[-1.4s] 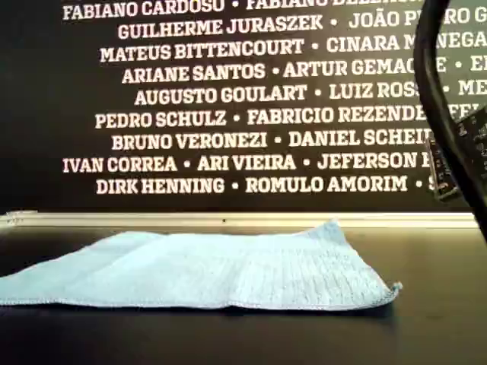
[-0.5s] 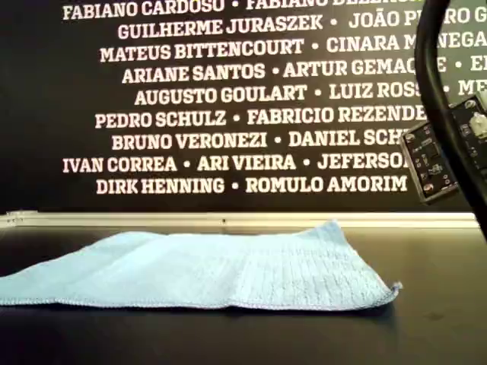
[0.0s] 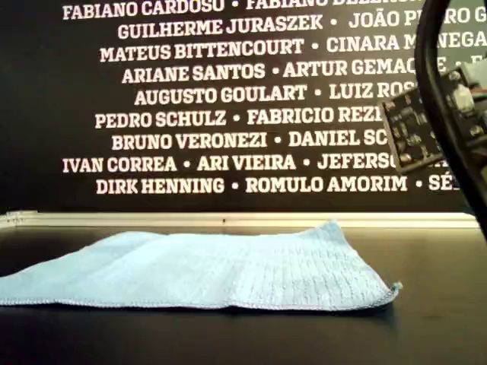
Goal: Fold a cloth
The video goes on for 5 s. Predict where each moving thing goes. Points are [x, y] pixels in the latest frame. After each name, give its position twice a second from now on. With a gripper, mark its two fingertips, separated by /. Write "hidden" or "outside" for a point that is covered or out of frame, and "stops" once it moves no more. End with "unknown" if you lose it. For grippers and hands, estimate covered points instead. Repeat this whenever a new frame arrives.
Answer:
light blue cloth: [207, 271] [207, 271] [207, 271] [207, 271] [207, 271] [207, 271] [207, 271] [207, 271] [206, 271] [201, 272] [202, 259]
left gripper: outside outside outside outside outside outside [21, 265]/[0, 287] [7, 272]/[0, 286] [2, 277]/[0, 285] outside [8, 232]/[2, 236]
right gripper: outside outside [391, 282]/[402, 309] [383, 278]/[393, 305] [366, 270]/[377, 301] [355, 259]/[367, 290] [351, 269]/[362, 300] [352, 279]/[361, 302] [363, 289]/[366, 302] [374, 276]/[374, 286] [361, 207]/[363, 213]

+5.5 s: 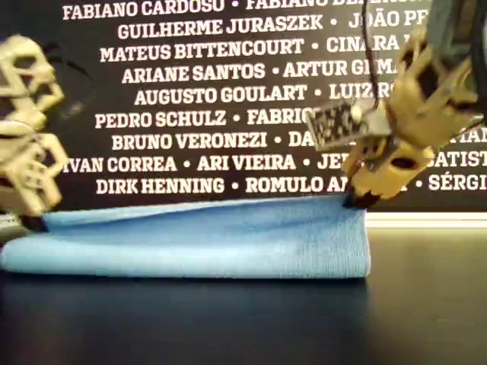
light blue cloth: [199, 243] [206, 240] [210, 240] [204, 240] [200, 245] stops
left gripper: [46, 226]/[42, 232] [89, 212]/[84, 218] [108, 209]/[104, 215] [94, 220]/[89, 229] [97, 214]/[90, 230] outside outside outside outside outside outside
right gripper: [344, 202]/[346, 207] [337, 194]/[340, 200] [333, 198]/[336, 203] [330, 202]/[334, 208] [330, 197]/[338, 206] outside outside outside outside outside [458, 59]/[462, 68]

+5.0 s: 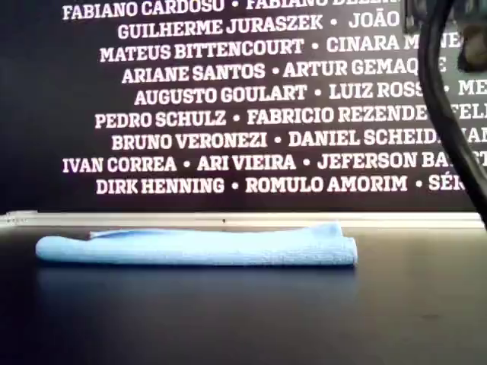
right gripper: [458, 59]/[462, 68] outside outside outside outside [468, 87]/[473, 94] outside outside [375, 214]/[382, 225] [353, 229]/[362, 248] [334, 234]/[343, 259]

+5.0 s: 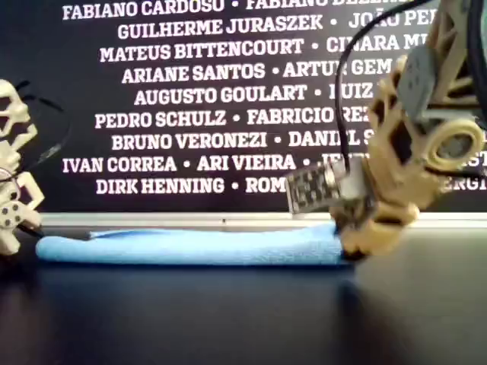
light blue cloth: [200, 247] [200, 247] [200, 247] [200, 247] [200, 247] [200, 247] [201, 247] [204, 253] [201, 259] [197, 263] [197, 266]
left gripper: [43, 237]/[17, 265] [59, 233]/[37, 262] [60, 233]/[38, 262] [60, 233]/[39, 262] [61, 231]/[42, 261] [57, 238]/[47, 259] [54, 246]/[50, 259] [44, 254]/[40, 264] [17, 261]/[13, 273] [2, 262]/[0, 276] [1, 258]/[0, 277]
right gripper: [334, 234]/[343, 259] [330, 226]/[336, 251] [336, 230]/[343, 261] [336, 233]/[344, 266] [333, 233]/[340, 265] [332, 242]/[339, 264] [336, 253]/[341, 265] [352, 264]/[357, 274] [364, 268]/[369, 278] [368, 270]/[373, 280] [369, 266]/[374, 283]

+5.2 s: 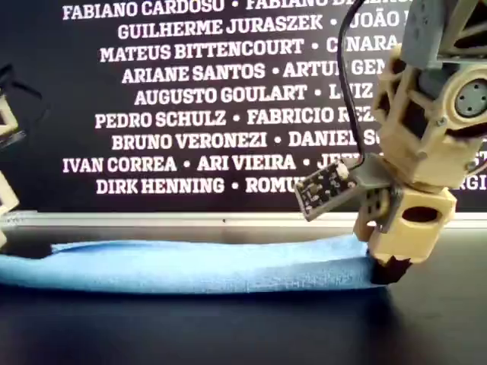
right gripper: [369, 263]/[374, 283] [382, 165]/[390, 178] [396, 110]/[403, 120] outside outside [472, 237]/[485, 275] [444, 243]/[456, 281] [410, 250]/[421, 288] [395, 255]/[405, 291] [384, 259]/[395, 294] [373, 262]/[384, 296]

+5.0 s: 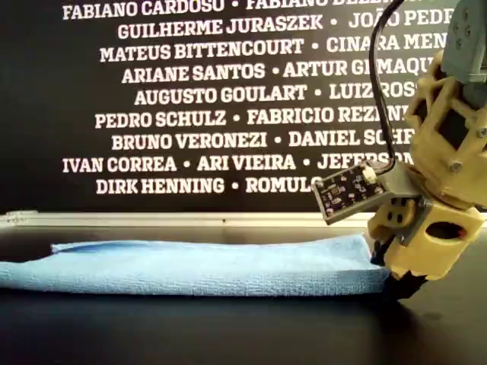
light blue cloth: [199, 268] [201, 268] [202, 269] [180, 264] [152, 257] [131, 255] [121, 259] [111, 262] [107, 264] stops
right gripper: [373, 262]/[384, 296] [377, 269]/[385, 292] [380, 276]/[385, 288] [282, 245]/[286, 254] [157, 205]/[162, 212] [103, 184]/[109, 192] [156, 190]/[164, 206] [209, 197]/[219, 220] [279, 142]/[288, 163] [360, 48]/[367, 58] [398, 23]/[404, 30]

